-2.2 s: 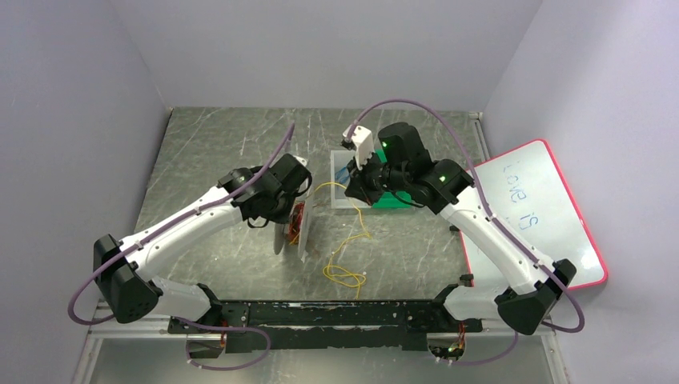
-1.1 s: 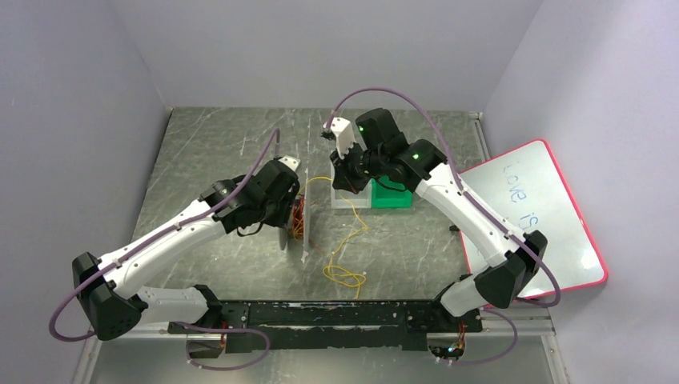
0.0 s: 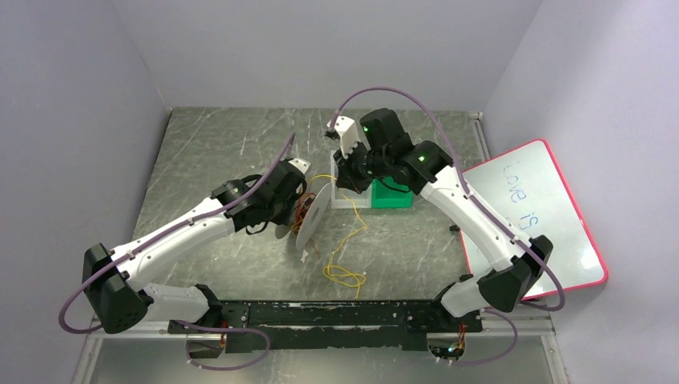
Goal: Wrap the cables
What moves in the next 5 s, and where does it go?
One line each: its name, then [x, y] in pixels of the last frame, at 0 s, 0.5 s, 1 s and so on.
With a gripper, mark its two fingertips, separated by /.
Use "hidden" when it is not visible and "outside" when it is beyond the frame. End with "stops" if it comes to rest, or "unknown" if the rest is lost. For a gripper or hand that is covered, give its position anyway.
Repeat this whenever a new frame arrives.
robot's right gripper: [339, 184]/[339, 184] [345, 179]/[345, 179] [337, 183]/[337, 183] [325, 188]/[325, 188] [324, 197]/[324, 197] [320, 199]/[320, 199] [319, 199]/[319, 199] [320, 201]/[320, 201] [320, 198]/[324, 194] [327, 185]/[336, 175] [356, 217]/[372, 209]

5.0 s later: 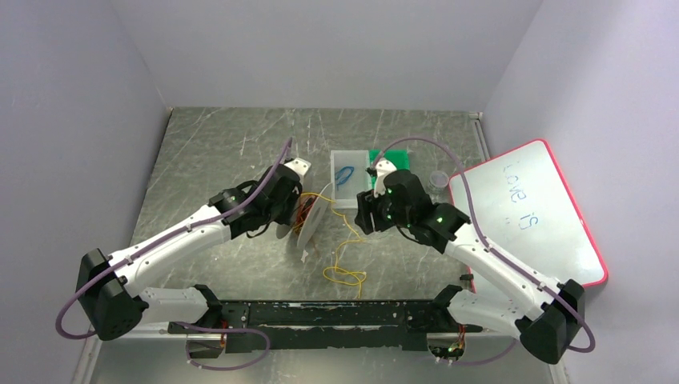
white cable spool: [303, 216] [303, 217] [299, 218] [294, 221] [297, 212] [300, 204] [296, 199] [290, 195] [281, 199] [278, 203] [279, 205]
yellow cable: [339, 247] [338, 247] [339, 243] [343, 230] [344, 224] [343, 231] [333, 243] [321, 253] [317, 257] [314, 261] [313, 264]
robot's left gripper: [288, 208]/[289, 209] [288, 209]/[289, 210] [285, 211]/[286, 212] [281, 210]/[282, 210] [279, 200]/[280, 200] [281, 190]/[282, 190] [276, 182]/[277, 182] [270, 185]/[272, 185] [262, 190]/[263, 190] stops
robot's right gripper: [356, 220]/[372, 213] [344, 236]/[357, 229] [354, 229]/[354, 229] [363, 185]/[363, 185] [373, 174]/[373, 174] [361, 194]/[361, 194] [344, 229]/[344, 229] [320, 254]/[320, 254] [313, 272]/[314, 271] [298, 279]/[300, 278] [293, 274]/[295, 272]

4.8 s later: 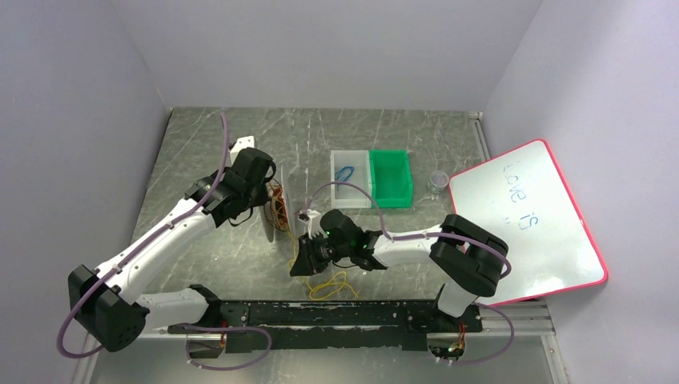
yellow cable: [313, 264] [314, 264] [317, 263] [320, 260] [321, 261] [317, 262] [317, 262] [317, 262] [317, 262] [315, 262] [312, 227]
robot's right gripper: [291, 274]/[293, 272] [292, 270]/[297, 266] [311, 264]/[320, 257] [336, 272]/[348, 266] [348, 275]/[361, 270] [350, 273]/[364, 270] [327, 273]/[339, 267] [323, 273]/[334, 267] [325, 270]/[325, 270] [331, 265]/[331, 265] [326, 212]/[326, 212]

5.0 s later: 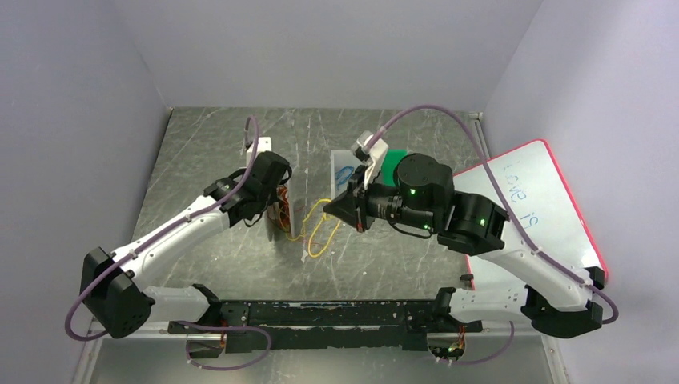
white cable spool: [281, 207] [283, 213] [286, 220] [292, 227] [292, 210] [288, 200] [290, 190] [286, 187] [282, 185] [280, 182] [279, 179]
yellow cable: [312, 224] [306, 196] [308, 181] [315, 179] [316, 189] [315, 206] [306, 221] [299, 228] [297, 230] [297, 226] [298, 221]
robot's left gripper: [265, 190]/[266, 190] [267, 196]/[269, 196] [273, 206]/[274, 206] [280, 212]/[281, 213] [274, 191]/[275, 192] [270, 183]/[271, 183] [271, 168]/[272, 169] [267, 163]/[268, 163] [263, 159]/[264, 159] [264, 156]/[265, 156] [262, 152]/[263, 152]
robot's right gripper: [326, 207]/[326, 207] [322, 163]/[322, 163] [334, 126]/[334, 126] [342, 137]/[342, 137] [349, 172]/[349, 172] [346, 202]/[346, 202] [326, 234]/[326, 234] [314, 251]/[314, 251] [314, 260]/[314, 260] [312, 266]/[313, 266] [315, 266]/[319, 264]

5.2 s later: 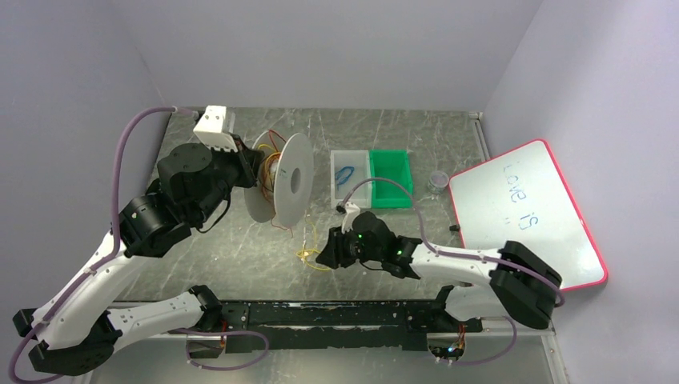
white cable spool: [279, 178] [278, 177] [278, 176] [277, 176] [277, 176] [276, 176] [277, 174] [283, 172] [284, 180] [282, 194] [281, 208]
yellow cable: [298, 220] [302, 221] [302, 223] [302, 223] [302, 223] [302, 224] [301, 228] [300, 238] [299, 222] [301, 201] [305, 184]
robot's left gripper: [261, 151]/[262, 152] [262, 150]/[263, 150] [259, 150]/[260, 150] [258, 149]/[260, 150] [258, 150]/[259, 150] [257, 150]/[259, 151] [260, 148]/[261, 148] [268, 146]/[270, 146] [269, 145]/[270, 145] [272, 171]/[273, 171] [274, 181]/[275, 182]
robot's right gripper: [317, 260]/[323, 257] [324, 255]/[333, 252] [337, 252]/[347, 251] [335, 255]/[345, 255] [336, 253]/[344, 253] [338, 250]/[338, 250] [339, 252]/[339, 252] [329, 258]/[329, 258] [315, 227]/[315, 227] [324, 175]/[324, 175] [332, 151]/[332, 151]

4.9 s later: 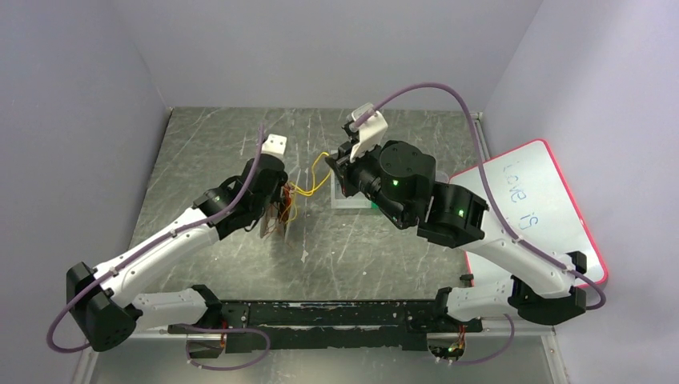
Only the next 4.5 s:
white cable spool: [280, 207] [286, 213] [285, 221] [283, 221] [277, 202] [283, 186] [286, 174] [285, 170] [286, 184] [283, 203]
yellow cable: [303, 187] [312, 174] [315, 180] [308, 194] [303, 192] [295, 197] [291, 203] [291, 210] [289, 216] [286, 222]
robot's left gripper: [273, 180]/[274, 180] [282, 188]/[283, 188] [281, 198]/[282, 198] [276, 195]/[276, 196] [266, 175]/[267, 176] [268, 159]/[269, 159] [269, 146]/[270, 146] [269, 142]/[270, 142] [271, 165]/[272, 165] [273, 182]/[274, 182]
robot's right gripper: [329, 156]/[329, 156] [343, 127]/[343, 127] [357, 127]/[357, 127] [362, 155]/[362, 155] [364, 182]/[364, 182] [336, 217]/[336, 217] [314, 243]/[314, 243] [304, 251]/[304, 251] [291, 232]/[291, 232] [293, 216]/[293, 216]

